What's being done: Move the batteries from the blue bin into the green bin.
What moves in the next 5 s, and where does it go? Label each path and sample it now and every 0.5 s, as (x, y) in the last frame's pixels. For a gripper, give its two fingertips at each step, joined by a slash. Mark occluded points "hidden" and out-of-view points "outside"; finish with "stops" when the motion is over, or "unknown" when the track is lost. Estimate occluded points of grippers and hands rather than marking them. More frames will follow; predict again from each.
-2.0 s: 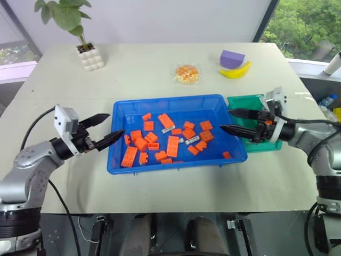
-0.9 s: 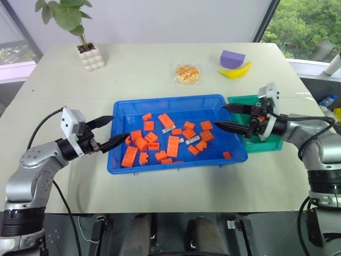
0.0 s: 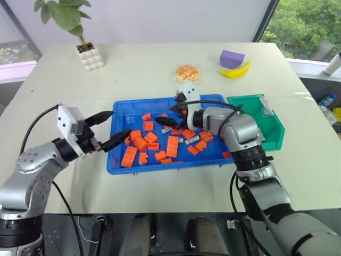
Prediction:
grey battery: (168, 130) (168, 130) (168, 130) (168, 130) (168, 130) (168, 130) (168, 130) (168, 128) (168, 119) (211, 94) (248, 112)
long orange toy brick: (166, 121) (166, 121) (161, 121) (160, 133) (159, 146) (162, 152) (165, 157) stops
left gripper: (115, 112)/(132, 130) (116, 113)/(134, 129) (113, 114)/(133, 130) (110, 113)/(129, 131) (110, 118)/(126, 138) (112, 125)/(126, 145) (114, 132)/(127, 153) (116, 132)/(129, 153) (118, 128)/(131, 150) (135, 110)/(146, 133) (147, 103)/(155, 125)
right gripper: (169, 108)/(155, 119) (166, 113)/(155, 127) (165, 114)/(158, 124) (165, 127)/(159, 138) (164, 139)/(159, 151) (164, 128)/(160, 144) (165, 118)/(161, 138) (163, 121)/(162, 134) (164, 116)/(163, 123) (208, 91)/(205, 97) (248, 108)/(244, 112)

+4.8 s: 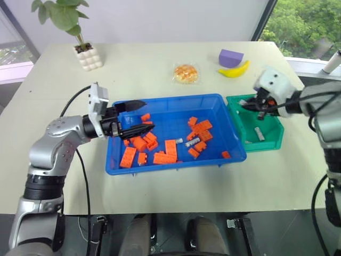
grey battery: (246, 103) (251, 125) hidden hidden hidden hidden hidden hidden (251, 129) hidden hidden
grey battery: (176, 141) (176, 141) (176, 141) (176, 141) (176, 141) (176, 141) (177, 150) stops
long orange toy brick: (165, 158) (165, 158) (165, 158) (165, 158) (165, 158) (165, 158) (156, 162) (145, 164) stops
long orange toy brick: (171, 149) (171, 149) (171, 149) (171, 149) (171, 149) (171, 149) (170, 151) (157, 133) (159, 127) (161, 124) (161, 124)
left gripper: (147, 103)/(155, 125) (147, 103)/(155, 124) (139, 110)/(149, 130) (131, 116)/(142, 135) (127, 123)/(138, 144) (127, 124)/(139, 145) (127, 122)/(139, 143) (126, 119)/(140, 141) (126, 120)/(140, 142) (128, 127)/(138, 151) (129, 127)/(140, 152)
right gripper: (245, 100)/(241, 107) (252, 118)/(248, 121) (219, 115)/(216, 125) (187, 112)/(183, 129) (171, 125)/(171, 144) (168, 134)/(169, 153) (167, 140)/(167, 146) (157, 121)/(155, 127) (162, 110)/(158, 118) (176, 94)/(174, 115) (174, 113)/(173, 129)

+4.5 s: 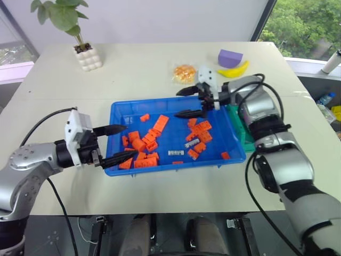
grey battery: (176, 153) (176, 152) (175, 151) (174, 148) (203, 139) (231, 131) (248, 125) hidden hidden hidden hidden
left gripper: (128, 127)/(138, 151) (129, 127)/(140, 152) (131, 127)/(141, 152) (132, 127)/(142, 152) (138, 123)/(147, 148) (144, 120)/(152, 144) (148, 118)/(154, 142) (146, 121)/(153, 145) (142, 124)/(151, 148) stops
right gripper: (176, 94)/(174, 115) (174, 113)/(173, 129) (173, 132)/(173, 142) (170, 146)/(171, 152) (201, 132)/(200, 140) (233, 119)/(228, 129) (241, 97)/(234, 113) (216, 91)/(210, 114) (197, 122)/(196, 141) (190, 137)/(191, 148) (191, 137)/(192, 149)

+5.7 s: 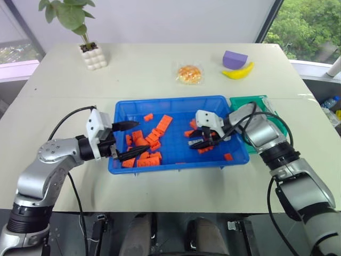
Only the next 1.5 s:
grey battery: (196, 142) (195, 140) (218, 95) (251, 109)
left gripper: (140, 123)/(150, 146) (139, 125)/(149, 150) (152, 117)/(160, 145) (157, 113)/(164, 139)
right gripper: (189, 137)/(189, 147) (189, 138)/(190, 143) (214, 93)/(213, 99) (247, 106)/(246, 112)

